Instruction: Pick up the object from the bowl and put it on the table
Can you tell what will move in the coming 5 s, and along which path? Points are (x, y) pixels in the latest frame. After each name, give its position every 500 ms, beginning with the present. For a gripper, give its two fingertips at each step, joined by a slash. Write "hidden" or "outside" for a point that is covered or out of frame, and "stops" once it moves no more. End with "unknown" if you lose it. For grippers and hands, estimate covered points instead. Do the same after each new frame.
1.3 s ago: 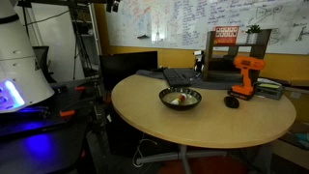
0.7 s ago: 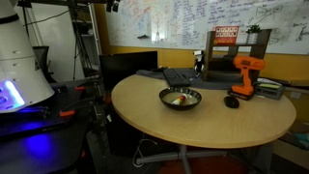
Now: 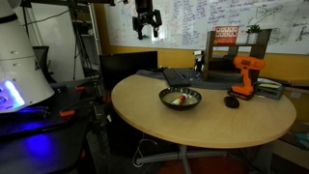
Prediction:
white glue stick with red cap: (179, 100) (179, 100) (179, 100) (179, 100) (179, 100) (179, 100) (178, 97) (173, 91) (158, 76) (153, 79) (151, 83)
gripper: (156, 37)/(142, 39) (167, 45)/(152, 48) (169, 50)/(153, 51) (183, 70)/(167, 70) (188, 88)/(173, 85) (187, 99)/(174, 95) (184, 101)/(178, 99) (182, 88)/(176, 87) (164, 74)/(159, 73) (157, 78)/(152, 78) (153, 82)/(149, 82)

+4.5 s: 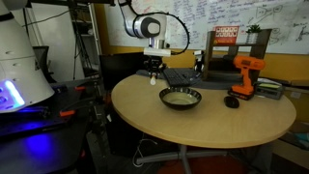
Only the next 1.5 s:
white glue stick with red cap: (153, 79) (151, 83) (147, 89) (144, 92)
gripper: (157, 79)/(152, 78) (153, 82)/(149, 82) (149, 87)/(145, 87) (151, 86)/(142, 85)

